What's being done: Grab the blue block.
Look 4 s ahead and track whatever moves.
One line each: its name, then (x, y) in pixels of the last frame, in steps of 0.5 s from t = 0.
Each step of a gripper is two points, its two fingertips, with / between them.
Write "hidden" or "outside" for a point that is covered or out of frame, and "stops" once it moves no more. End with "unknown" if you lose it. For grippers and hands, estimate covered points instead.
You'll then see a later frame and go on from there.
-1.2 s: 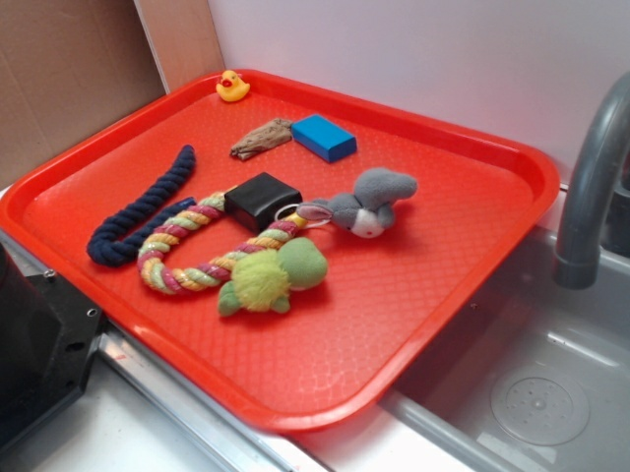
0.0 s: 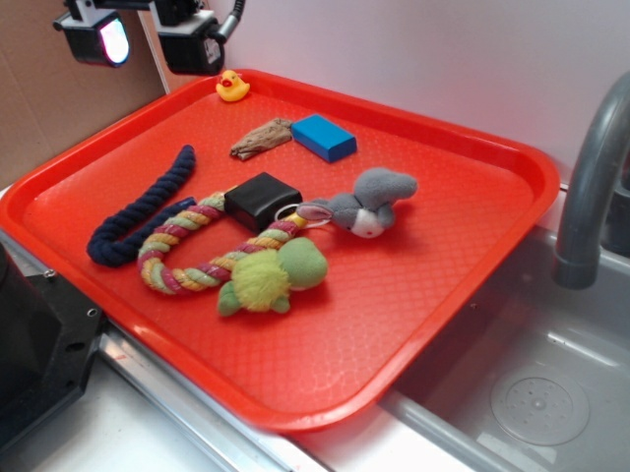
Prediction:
blue block: (324, 138) (324, 138) (325, 138) (328, 139) (328, 138) (326, 138) (314, 142) (303, 145) (231, 115)
black robot gripper: (115, 62)/(171, 68) (178, 115)/(238, 118) (252, 138)/(311, 133) (287, 145)/(343, 135) (265, 129)/(321, 114) (244, 116)/(300, 98) (256, 132)/(306, 122) (269, 147)/(312, 146) (212, 119)/(252, 129)

